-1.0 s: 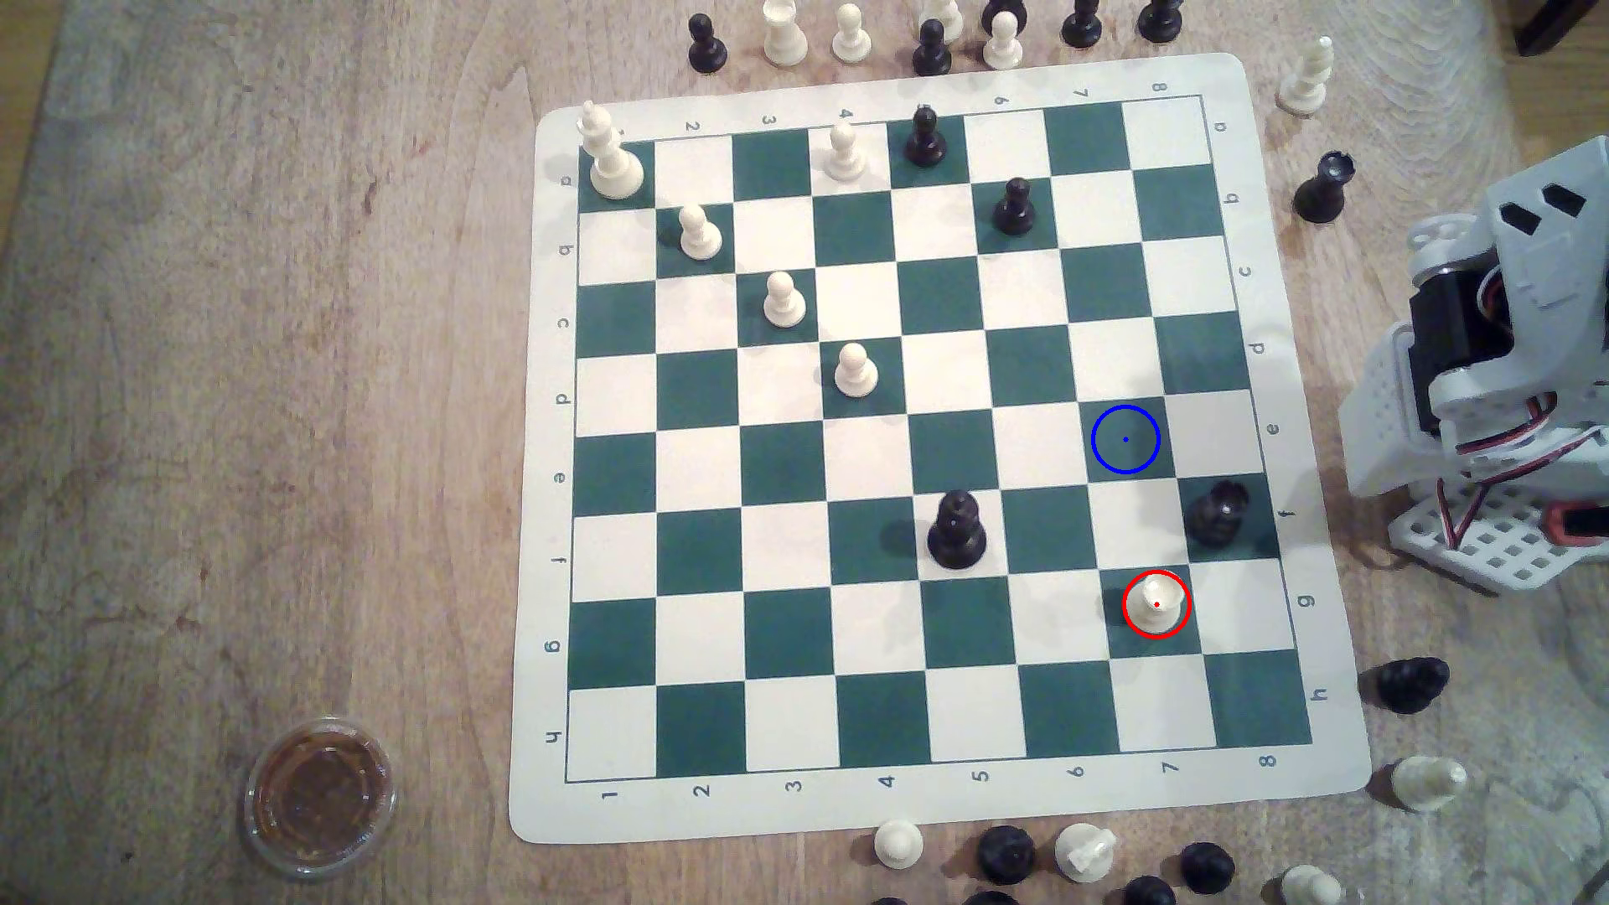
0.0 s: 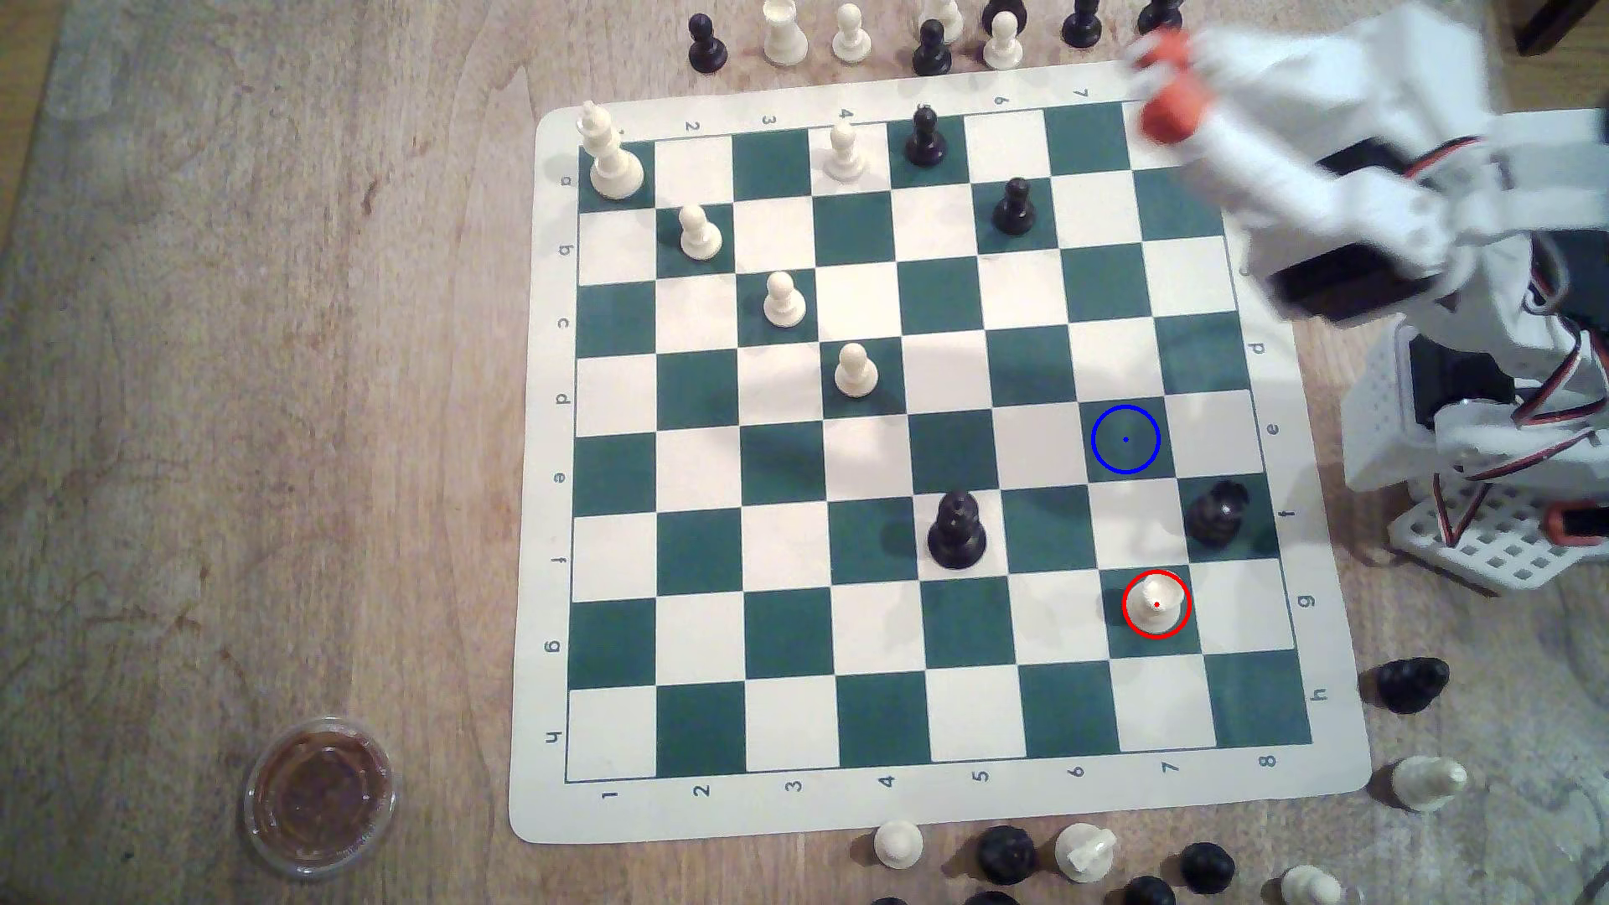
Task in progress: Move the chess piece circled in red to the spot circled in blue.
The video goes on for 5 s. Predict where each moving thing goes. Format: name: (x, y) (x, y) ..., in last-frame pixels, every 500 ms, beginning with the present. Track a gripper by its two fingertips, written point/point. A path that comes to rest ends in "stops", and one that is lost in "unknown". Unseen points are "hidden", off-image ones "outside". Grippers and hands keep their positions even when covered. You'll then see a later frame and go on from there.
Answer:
white chess pawn: (1154, 603) (1154, 603) (1154, 603) (1154, 603) hidden hidden hidden hidden hidden (1157, 442) (1148, 434)
gripper: (1076, 79)/(1076, 80) (1029, 371)/(1029, 371) (1189, 442)/(1190, 445) (1200, 538)/(1233, 579) (1178, 572)/(1209, 610) (1152, 590)/(1177, 620) (1161, 587)/(1183, 615) (1153, 591)/(1172, 615) (1156, 596)/(1171, 613) (1168, 474)/(1178, 494) (1142, 403)/(1147, 424)

